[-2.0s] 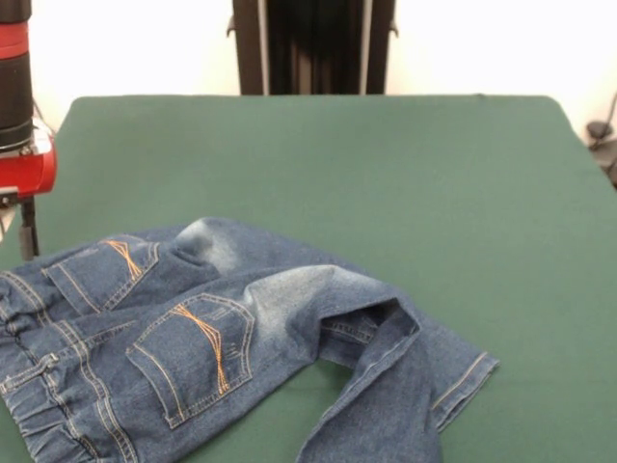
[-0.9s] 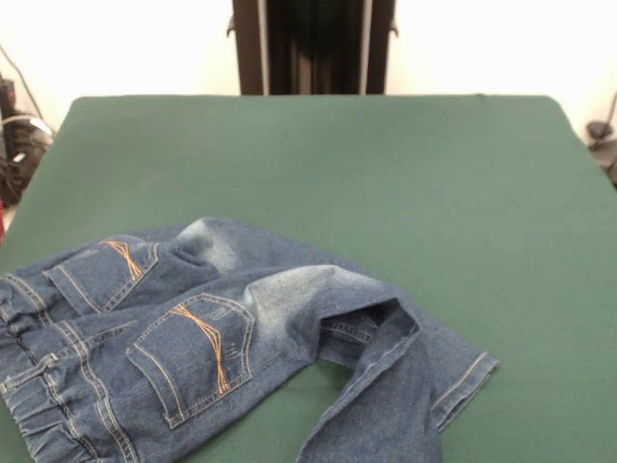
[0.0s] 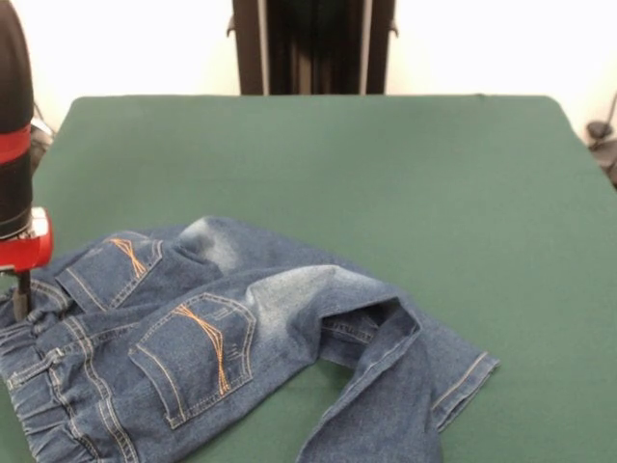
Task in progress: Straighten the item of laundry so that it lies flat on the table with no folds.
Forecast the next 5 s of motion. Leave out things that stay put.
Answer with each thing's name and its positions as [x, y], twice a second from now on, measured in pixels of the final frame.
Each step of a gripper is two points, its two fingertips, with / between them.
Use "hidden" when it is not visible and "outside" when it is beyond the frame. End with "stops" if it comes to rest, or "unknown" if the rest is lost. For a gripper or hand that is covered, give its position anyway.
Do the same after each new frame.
blue denim jeans: [223, 344] [223, 344] [223, 344] [224, 342] [225, 342] [225, 342] [222, 346] [217, 352] [214, 355] [208, 355] [206, 349]
red and black gripper: [18, 321]/[26, 317] [17, 323]/[26, 319] [20, 321]/[30, 315] [20, 314]/[32, 308] [23, 313]/[34, 306] [21, 316]/[34, 309] [10, 331]/[17, 325] [0, 347]/[1, 344] [0, 350]/[0, 350] [0, 335]/[0, 339] [0, 309]/[0, 313]

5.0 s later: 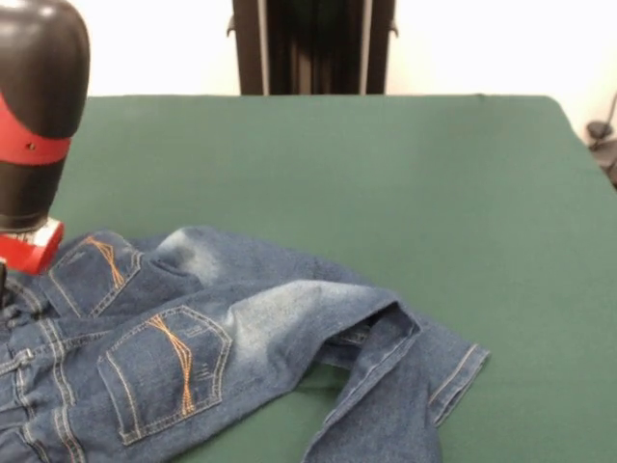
blue denim jeans: [205, 348] [206, 332] [206, 308] [205, 295] [202, 290] [200, 285] [195, 274] [191, 258] [190, 246] stops
red and black gripper: [0, 307]/[0, 311] [2, 256]/[19, 261] [12, 211]/[30, 215] [21, 183]/[40, 188] [29, 166]/[47, 172] [34, 148]/[53, 155] [42, 123]/[61, 130] [54, 100]/[71, 106] [67, 85]/[83, 92] [74, 87]/[90, 93] [73, 82]/[90, 89]

